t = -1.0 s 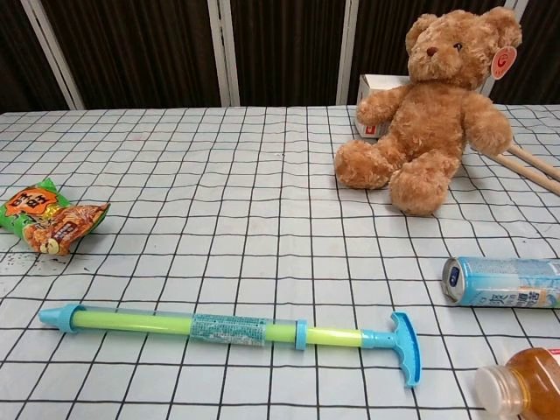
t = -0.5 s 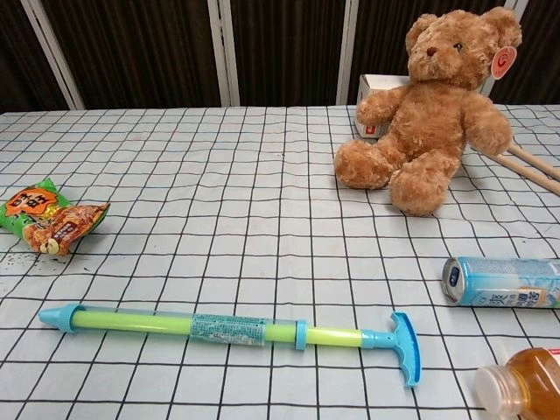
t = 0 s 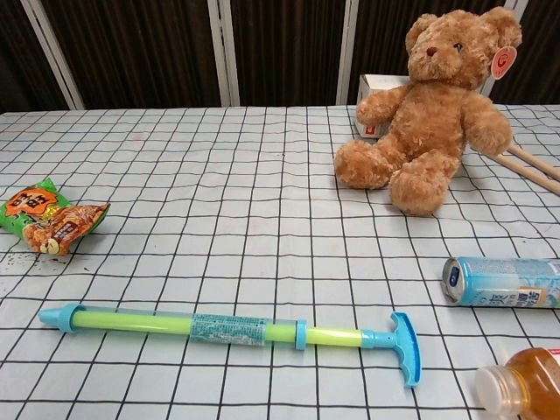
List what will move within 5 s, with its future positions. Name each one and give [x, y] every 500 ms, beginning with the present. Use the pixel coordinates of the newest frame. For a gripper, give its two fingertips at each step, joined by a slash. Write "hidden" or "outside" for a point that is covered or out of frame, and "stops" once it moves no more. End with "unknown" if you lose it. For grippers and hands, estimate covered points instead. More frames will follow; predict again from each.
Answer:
brown teddy bear: [433, 115] [433, 115] [433, 115] [433, 115] [432, 115] [435, 115] [430, 112] [427, 111] [430, 112] [444, 114] [428, 112]
black gripper with orange tip: outside outside [521, 149]/[532, 117] [495, 146]/[506, 118] [486, 135]/[496, 116] [486, 134]/[497, 119] [489, 121]/[496, 111] [487, 120]/[493, 110] [487, 125]/[493, 115] [491, 146]/[496, 131] [485, 129]/[491, 117]

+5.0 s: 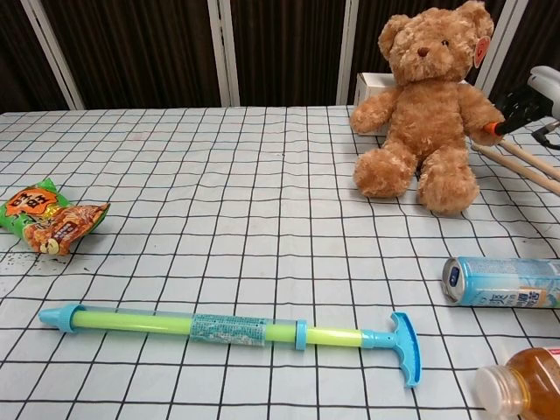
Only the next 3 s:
black gripper with orange tip: [485, 129]/[491, 117] [481, 125]/[487, 114] [483, 129]/[489, 118] [484, 156]/[493, 108] [514, 154]/[521, 115] outside outside

